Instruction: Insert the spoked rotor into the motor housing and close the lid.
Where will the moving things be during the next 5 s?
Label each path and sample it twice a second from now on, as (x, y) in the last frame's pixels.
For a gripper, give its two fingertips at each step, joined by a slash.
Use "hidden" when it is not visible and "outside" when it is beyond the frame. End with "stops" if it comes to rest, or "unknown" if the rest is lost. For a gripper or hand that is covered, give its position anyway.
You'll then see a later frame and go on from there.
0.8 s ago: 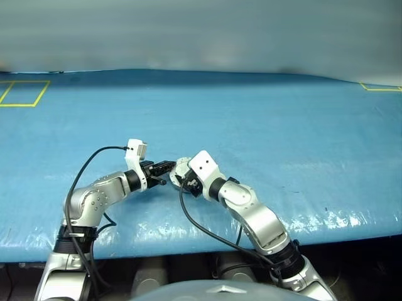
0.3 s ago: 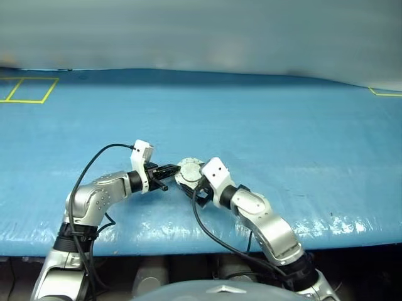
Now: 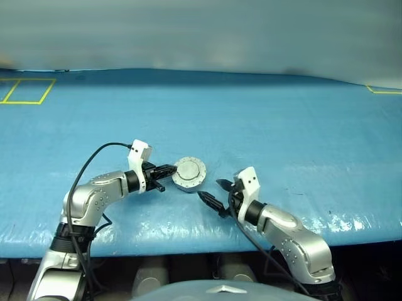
round silver motor housing: (189, 174) (188, 174) (187, 174) (187, 173) (187, 169) (184, 158) (175, 150) (167, 157) (162, 163) (152, 145) (158, 126)
left gripper: (177, 167)/(175, 171) (176, 166)/(174, 171) (174, 166)/(172, 171) (174, 166)/(173, 171) (163, 157)/(161, 165) (157, 151)/(157, 164) (162, 149)/(165, 165) (168, 148)/(168, 163) (166, 153)/(165, 167) (156, 135)/(155, 148) (162, 118)/(160, 128)
right gripper: (198, 192)/(216, 181) (202, 169)/(205, 177) (187, 176)/(192, 184) (189, 178)/(193, 186) (189, 176)/(193, 184) (187, 166)/(192, 175) (179, 159)/(184, 169) (171, 167)/(178, 176) (175, 170)/(181, 173) (181, 179)/(199, 165) (190, 178)/(211, 162)

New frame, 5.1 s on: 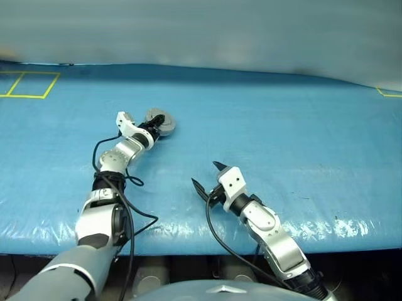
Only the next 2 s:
round silver motor housing: (160, 122) (157, 123) (150, 130) (153, 129) (153, 129)
left gripper: (164, 115)/(162, 125) (166, 113)/(164, 123) (151, 144)/(150, 150) (126, 167)/(150, 176) (130, 162)/(156, 171)
right gripper: (192, 177)/(213, 162) (190, 179)/(212, 164) (186, 185)/(206, 169) (194, 174)/(216, 162) (195, 178)/(217, 164)

